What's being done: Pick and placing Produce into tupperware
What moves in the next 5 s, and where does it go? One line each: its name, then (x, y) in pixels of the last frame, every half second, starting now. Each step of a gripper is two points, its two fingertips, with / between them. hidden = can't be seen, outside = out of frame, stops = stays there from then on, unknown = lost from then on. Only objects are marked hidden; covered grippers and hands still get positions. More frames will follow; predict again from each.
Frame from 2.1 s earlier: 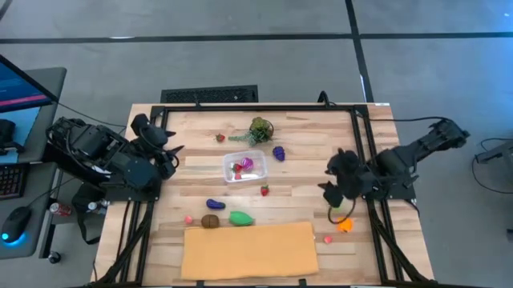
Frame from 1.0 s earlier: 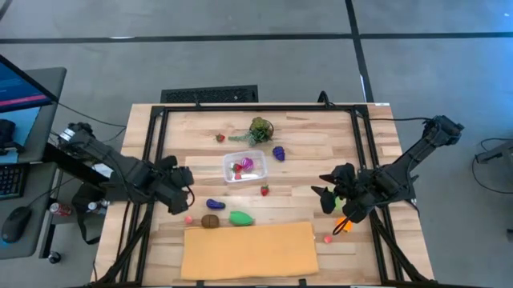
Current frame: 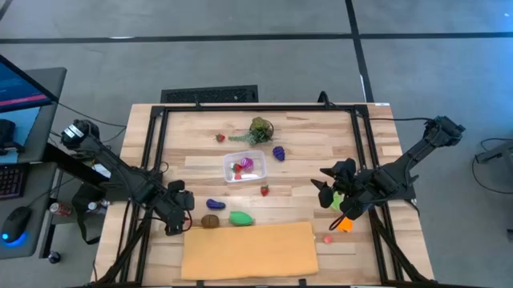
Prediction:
small pink peach: (188, 220) (188, 220) (188, 220) (188, 220) hidden hidden hidden hidden hidden (232, 164) (234, 155)
robot's left gripper: (189, 207)/(189, 219) (192, 212)/(191, 223) (189, 210)/(189, 221) (190, 214)/(188, 225) (191, 213)/(190, 223) (191, 215)/(190, 221) (194, 214)/(194, 220) (207, 196)/(207, 203) (224, 178)/(224, 184) (232, 159)/(233, 165) (237, 152)/(239, 157)

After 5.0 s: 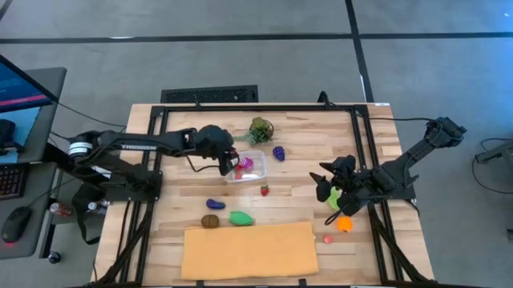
robot's left gripper: (237, 151)/(239, 156) (239, 156)/(241, 160) (233, 153)/(235, 158) (234, 154)/(236, 159) (234, 155)/(236, 160) (232, 156)/(234, 161) (232, 155)/(235, 163) (232, 160)/(234, 168) (224, 157)/(226, 165) (219, 157)/(221, 166) (219, 157)/(221, 166)
robot's right gripper: (310, 172)/(319, 164) (310, 173)/(319, 164) (309, 171)/(319, 163) (309, 171)/(319, 163) (309, 171)/(319, 163) (309, 171)/(319, 163) (309, 171)/(319, 163) (316, 188)/(324, 179) (330, 189)/(341, 184) (335, 196)/(347, 192) (329, 201)/(342, 198)

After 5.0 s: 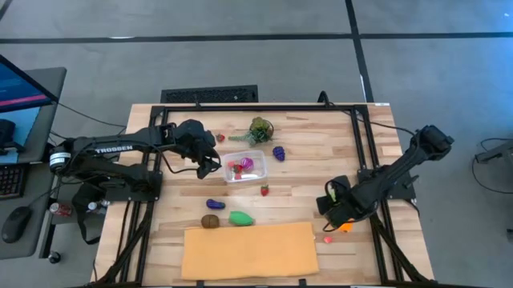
robot's right gripper: (329, 201)/(342, 198) (326, 199)/(339, 195) (324, 201)/(336, 197) (325, 201)/(335, 197) (324, 201)/(335, 197) (323, 202)/(334, 197) (317, 198)/(328, 194) (318, 195)/(329, 190) (317, 198)/(328, 191) (317, 199)/(327, 193) (318, 203)/(332, 194)

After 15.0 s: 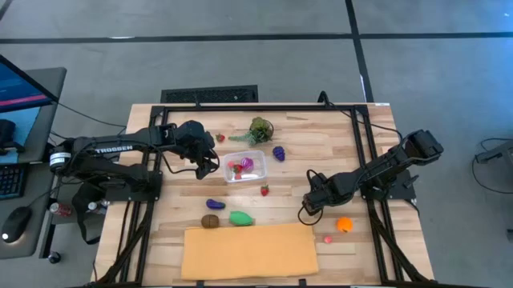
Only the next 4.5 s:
light green lettuce: hidden hidden (311, 188) (301, 181) (289, 173) (283, 161) (272, 157) (258, 163) (252, 166) (253, 166)
robot's right gripper: (317, 202)/(325, 197) (314, 199)/(322, 194) (305, 193)/(313, 188) (293, 186)/(300, 180) (283, 179)/(288, 171) (277, 167)/(282, 160) (267, 164)/(271, 157) (251, 171)/(255, 164) stops

